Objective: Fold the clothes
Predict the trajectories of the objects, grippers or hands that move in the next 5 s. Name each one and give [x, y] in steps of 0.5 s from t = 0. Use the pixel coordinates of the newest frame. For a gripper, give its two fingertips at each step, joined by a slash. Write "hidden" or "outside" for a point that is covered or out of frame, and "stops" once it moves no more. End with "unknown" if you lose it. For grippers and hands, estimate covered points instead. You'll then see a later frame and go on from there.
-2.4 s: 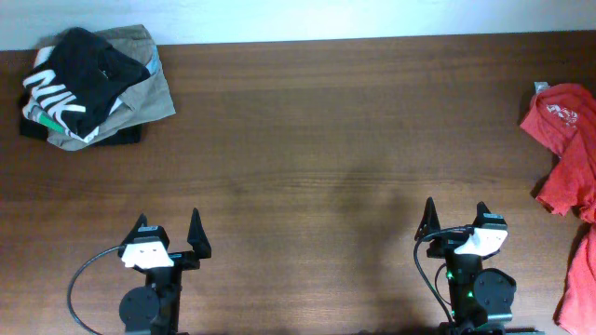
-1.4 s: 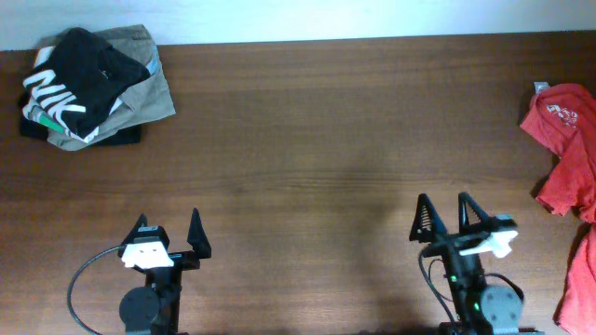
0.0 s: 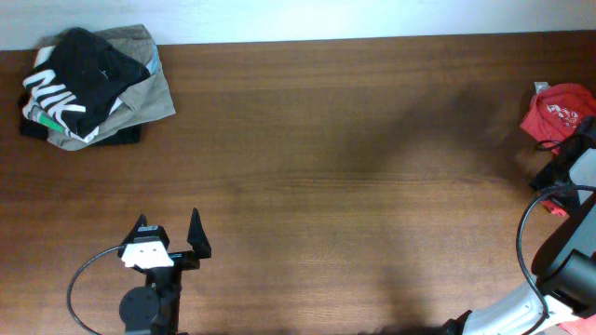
red T-shirt: [575, 181] [575, 181] [575, 181] [554, 177] [444, 171] [357, 167] [358, 167] [359, 167] [371, 148] [382, 129] [382, 129]
robot's right gripper: [547, 192]/[574, 211] [548, 197]/[569, 213] [552, 199]/[564, 208] [559, 134]/[560, 135] [243, 133]/[247, 133] [398, 111]/[440, 129] [429, 176]/[463, 190] [428, 189]/[444, 193] [478, 82]/[478, 82] [485, 76]/[531, 98] [499, 134]/[551, 167]

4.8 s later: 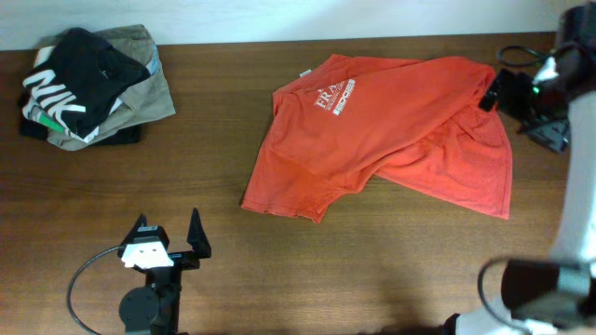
red T-shirt: [382, 129] [382, 129] [382, 129] [382, 129] [379, 130] [377, 131] [374, 135] [366, 159] [357, 195] [352, 183] [348, 139]
robot's left gripper: [145, 217]/[194, 212] [168, 177]/[218, 188] [224, 180]/[268, 179] [233, 192]/[265, 192] [237, 192]/[237, 192] [233, 192]/[233, 192] [233, 194]/[233, 194] [187, 166]/[187, 166] [61, 205]/[61, 205] outside [212, 118]/[212, 118]
robot's right gripper: [484, 109]/[531, 138] [497, 179]/[545, 219] [467, 184]/[508, 218] [466, 185]/[508, 217] [490, 212]/[519, 251] [486, 206]/[503, 231] [497, 217]/[497, 217] [546, 193]/[546, 193] outside outside [502, 117]/[503, 118]

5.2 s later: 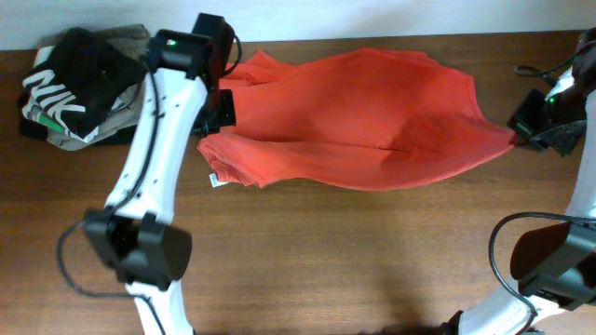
red T-shirt: [346, 122] [357, 149] [355, 165] [354, 167] [354, 167] [354, 167] [354, 173] [357, 174] [355, 147] stops
robot's left gripper: [210, 133]/[210, 133] [234, 221]/[234, 221] [233, 276]/[246, 275] [218, 284]/[252, 276] [231, 298]/[249, 293] [241, 296]/[241, 296] [240, 297]/[240, 297] [232, 289]/[232, 289] [221, 190]/[221, 190] [212, 154]/[212, 154] [183, 161]/[221, 147]
robot's right gripper: [513, 143]/[513, 143] [549, 180]/[550, 180] [514, 194]/[534, 211] [496, 191]/[530, 226] [501, 204]/[532, 240] [499, 218]/[521, 247] [509, 230]/[519, 248] [534, 242]/[534, 242] [523, 182]/[523, 183] [506, 155]/[506, 155] [498, 113]/[530, 147]

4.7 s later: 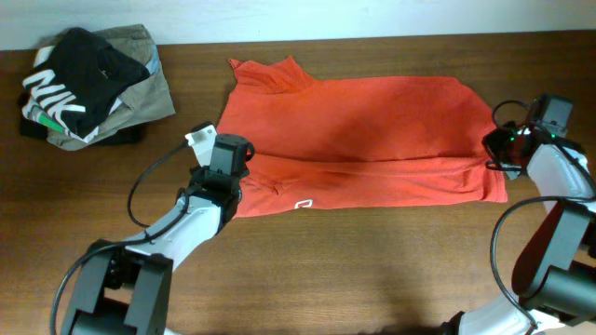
red T-shirt: [354, 142] [354, 142] [348, 145] [331, 161] [327, 166] [327, 166] [326, 164] [321, 166] [311, 171] [305, 175] [304, 176]
robot's left gripper: [215, 154]/[215, 154] [220, 162]/[226, 161] [242, 201]/[242, 201] [199, 220]/[199, 220] [210, 211]/[240, 194] [237, 212]/[249, 204] [238, 170]/[238, 170] [208, 163]/[245, 148] [215, 212]/[215, 212] [174, 234]/[174, 234] [191, 121]/[228, 106]
robot's right gripper: [492, 148]/[494, 150] [503, 143]/[510, 149] [475, 190]/[475, 190] [483, 217]/[483, 217] [468, 175]/[496, 209] [459, 174]/[489, 207] [460, 173]/[490, 205] [455, 175]/[486, 201] [453, 203]/[458, 207] [468, 215]/[468, 215] [461, 163]/[484, 184]

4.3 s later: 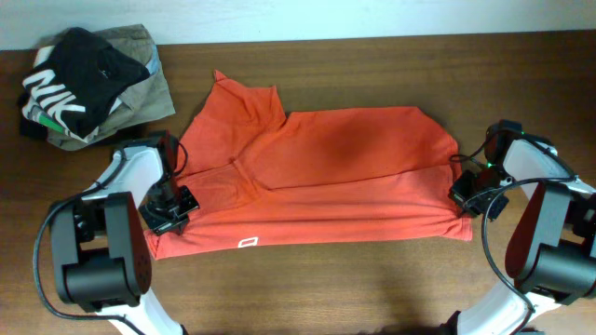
red T-shirt: [305, 174] [304, 176] [303, 178] [302, 179] [302, 179] [302, 179] [306, 181] [309, 188] [310, 197] [311, 205] [309, 208]
robot's left gripper: [180, 233]/[180, 233] [153, 170]/[188, 148] [232, 82]/[265, 68] [235, 94]/[252, 83] [242, 93]/[242, 93] [243, 94]/[243, 94] [241, 95]/[241, 95] [210, 140]/[210, 140] [197, 223]/[197, 223] [179, 214]/[217, 205] [214, 205]/[214, 205]
robot's right gripper: [459, 215]/[460, 215] [474, 165]/[496, 186] [442, 166]/[467, 185] [446, 141]/[474, 160] [432, 105]/[460, 119] [423, 120]/[432, 123] [441, 115]/[441, 115] [454, 146]/[454, 146] [452, 181]/[452, 182] [449, 196]/[461, 199] [433, 205]/[433, 205]

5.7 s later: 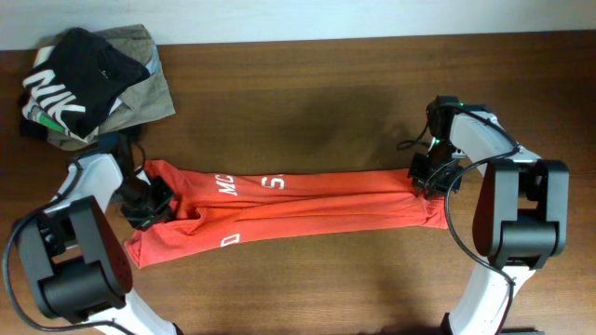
red T-shirt: [277, 207] [285, 207] [288, 206] [299, 202] [281, 205] [277, 205] [272, 206] [271, 204] [269, 205] [272, 203] [282, 199]
robot's left gripper: [171, 217]/[171, 217] [125, 188]/[142, 175] [121, 190]/[161, 163] [122, 190]/[161, 162] [122, 190]/[161, 163] [122, 190]/[161, 163] [123, 189]/[162, 162] [123, 189]/[162, 162] [123, 189]/[162, 162] [126, 192]/[165, 165] [128, 195]/[167, 169]
robot's right gripper: [419, 194]/[427, 197] [472, 146]/[513, 167] [424, 184]/[445, 198] [456, 164]/[457, 164] [360, 163]/[361, 163] [295, 192]/[320, 189] [302, 204]/[314, 203] [292, 173]/[307, 171] [279, 185]/[284, 185] [360, 169]/[386, 168] [359, 189]/[359, 189]

